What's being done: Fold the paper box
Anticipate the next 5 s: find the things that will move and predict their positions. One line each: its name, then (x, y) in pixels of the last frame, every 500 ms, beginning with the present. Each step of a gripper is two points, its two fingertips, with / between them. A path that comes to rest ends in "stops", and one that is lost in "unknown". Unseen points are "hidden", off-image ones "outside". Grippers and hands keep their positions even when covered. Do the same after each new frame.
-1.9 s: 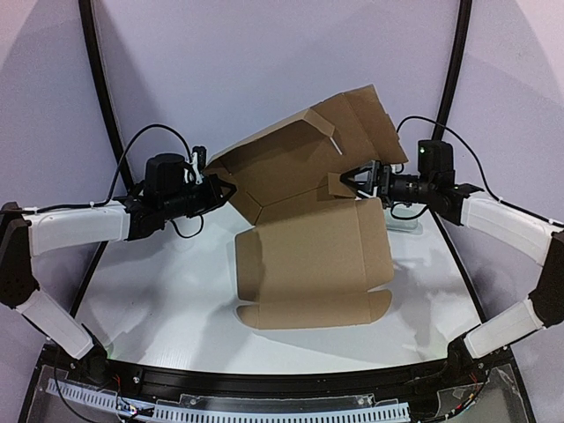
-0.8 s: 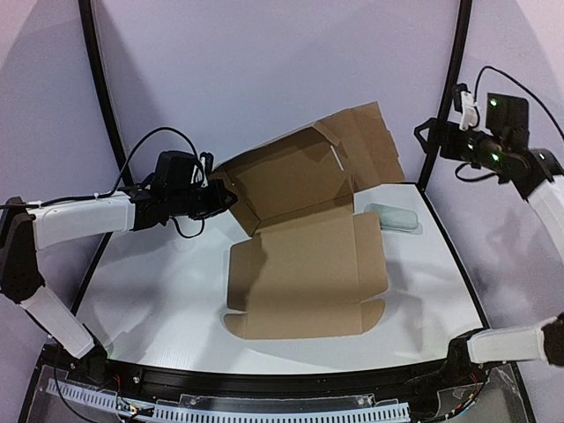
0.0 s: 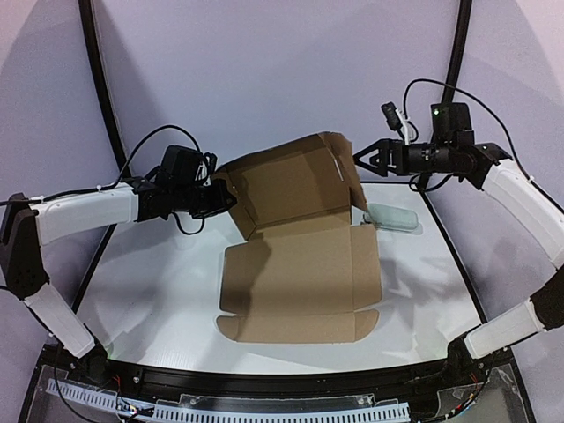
brown cardboard box: (298, 242) (299, 244) (297, 246) (291, 255) (285, 263) (289, 268) (295, 269) (296, 269) (295, 270) (299, 268) (306, 263)
left gripper: (237, 200)/(235, 203) (238, 203)/(236, 206) (235, 206)/(233, 209) (232, 211)/(230, 213) (230, 214)/(228, 217) (238, 220)/(235, 222) (248, 215)/(239, 216) (265, 209)/(249, 208) (285, 204)/(263, 202) (294, 202)/(269, 199) (294, 200)/(269, 198)
right gripper: (354, 162)/(352, 156) (342, 175)/(341, 170) (324, 183)/(324, 180) (320, 196)/(321, 192) (319, 208)/(322, 204) (326, 221)/(328, 218) (333, 226)/(335, 223) (336, 226)/(338, 224) stops

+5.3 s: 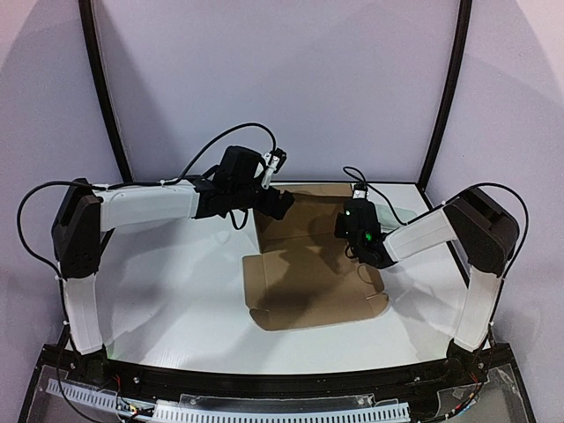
brown cardboard box: (310, 260) (308, 261) (312, 260) (307, 257) (304, 254) (301, 251) (295, 253) (289, 264) (283, 272) stops
left gripper: (294, 199)/(270, 197) (287, 189)/(262, 187) (266, 173)/(244, 174) (266, 204)/(256, 204) (263, 201)/(258, 201) (261, 197)/(256, 197) (257, 197)/(252, 197) (246, 220)/(240, 220) (250, 230)/(227, 230) (233, 203)/(196, 207) (203, 216)/(166, 227)
right gripper: (337, 224)/(340, 221) (345, 223)/(348, 220) (354, 215)/(358, 213) (353, 210)/(357, 208) (352, 209)/(355, 206) (344, 204)/(350, 200) (337, 193)/(346, 189) (354, 180)/(368, 178) (361, 188)/(385, 192) (352, 193)/(380, 200) (337, 201)/(363, 206)

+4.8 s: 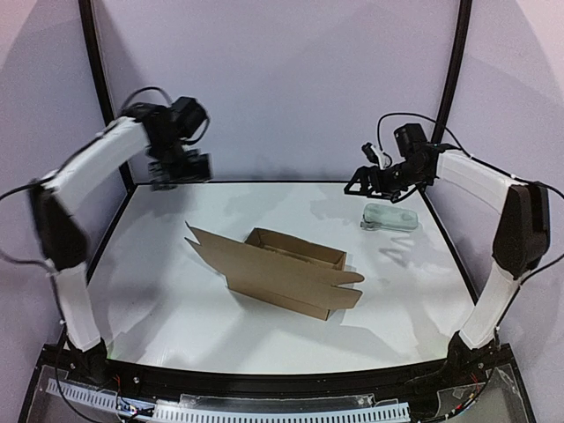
brown cardboard box: (280, 272) (280, 272) (288, 256) (285, 253) (268, 258) (263, 260) (261, 258) (259, 257) (259, 253) (256, 245) (263, 233)
left gripper: (204, 181)/(164, 189) (202, 265)/(168, 281) (226, 245)/(198, 266) (250, 214)/(225, 232) (251, 192)/(227, 210) (212, 206)/(186, 226) (197, 262)/(165, 278) (208, 320)/(172, 324) (217, 317)/(182, 325) (204, 283)/(173, 301) (209, 256)/(179, 274)
right gripper: (344, 192)/(372, 197) (328, 214)/(350, 220) (328, 243)/(347, 253) (315, 263)/(331, 279) (294, 268)/(305, 285) (302, 237)/(319, 246) (297, 216)/(316, 222) (285, 216)/(302, 222) (281, 221)/(298, 225) (291, 246)/(304, 249) (294, 260)/(309, 261)

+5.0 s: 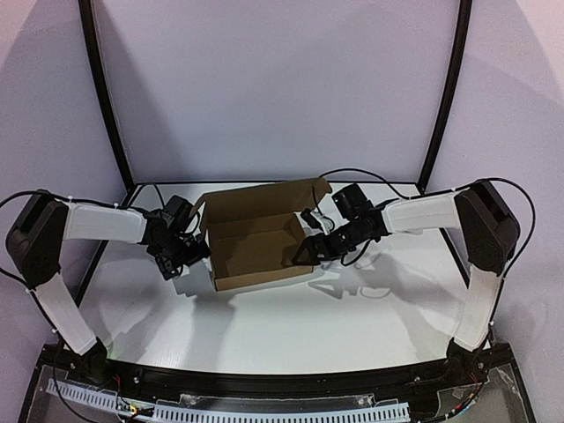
brown cardboard box: (261, 234) (297, 224) (306, 229) (312, 230) (316, 254) (316, 266) stops
mint green case: hidden hidden (390, 219) (390, 219) (390, 219) (390, 219) (390, 218) (389, 217) (397, 184) (357, 215) (328, 275)
left gripper: (210, 256)/(180, 274) (199, 255)/(168, 274) (195, 247)/(163, 269) (198, 240)/(165, 261) (200, 237)/(168, 257) (200, 237)/(168, 256) (200, 236)/(168, 256) (203, 235)/(171, 254) (225, 235)/(194, 241) (233, 252)/(207, 248) (217, 238)/(193, 236)
right gripper: (292, 262)/(306, 263) (331, 232)/(351, 243) (342, 233)/(363, 242) (366, 238)/(388, 246) (393, 210)/(413, 222) (400, 191)/(408, 208) (394, 191)/(393, 212) (385, 203)/(384, 225) (396, 170)/(388, 190) (361, 195)/(352, 230) (326, 258)/(327, 291)

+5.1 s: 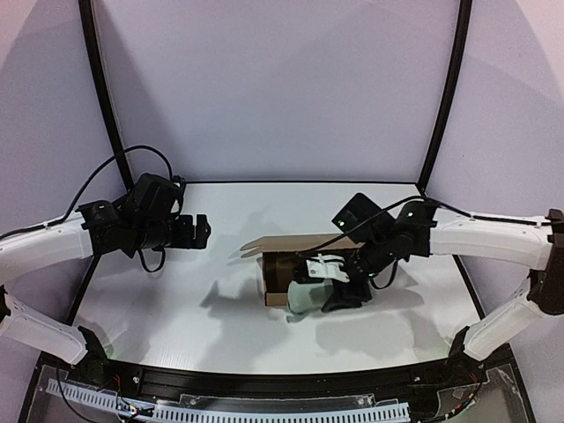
brown cardboard box: (316, 267) (314, 264) (308, 254) (308, 255) (308, 255) (308, 252) (307, 241) (300, 228) (295, 223) (292, 225) (288, 226)
mint green case: (322, 293) (307, 268) (306, 264) (307, 265) (307, 265) (307, 265) (307, 265) (297, 268) (292, 270) (289, 271) (286, 273)
left gripper: (211, 231)/(187, 231) (207, 226)/(183, 227) (208, 229)/(184, 230) (208, 245)/(185, 242) (216, 262)/(193, 256) (235, 247)/(216, 240) (244, 230)/(238, 227) (250, 215)/(245, 213) (251, 209)/(246, 208) (249, 218)/(244, 217) (244, 234)/(239, 233)
right gripper: (317, 278)/(322, 309) (289, 258)/(297, 284) (287, 240)/(299, 274) (353, 215)/(356, 253) (398, 227)/(385, 248) (380, 212)/(367, 232) (365, 203)/(361, 213) (352, 194)/(350, 200) (345, 190)/(343, 194) (342, 196)/(340, 200) (338, 201)/(334, 206)

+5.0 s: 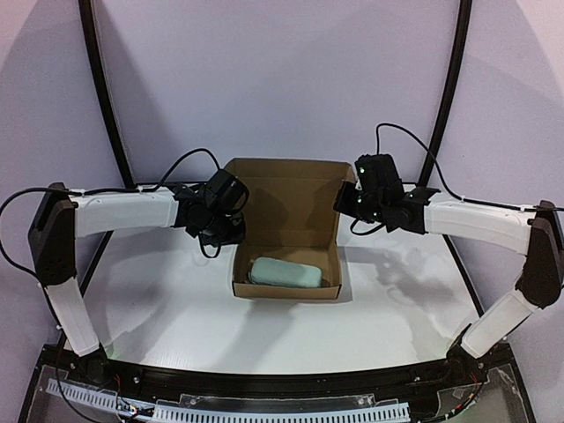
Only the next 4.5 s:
brown cardboard box: (288, 226) (287, 227) (285, 229) (285, 231) (287, 234) (278, 243) (269, 247) (254, 246) (239, 239) (239, 238)
mint green case: (285, 273) (285, 271) (283, 268) (284, 268) (285, 266) (276, 269) (270, 273) (263, 279) (261, 284) (261, 284)
left gripper: (244, 235)/(239, 234) (242, 241)/(237, 240) (239, 254)/(234, 252) (241, 259)/(235, 257) (240, 261)/(234, 259) (229, 271)/(224, 269) (216, 269)/(211, 266) (201, 266)/(198, 264) (191, 267)/(188, 265) (195, 260)/(191, 259)
right gripper: (337, 202)/(334, 206) (335, 211)/(332, 216) (335, 217)/(332, 224) (336, 219)/(334, 226) (336, 220)/(334, 229) (327, 218)/(329, 225) (319, 230)/(325, 237) (311, 247)/(327, 251) (305, 229)/(326, 217) (295, 184)/(312, 173)

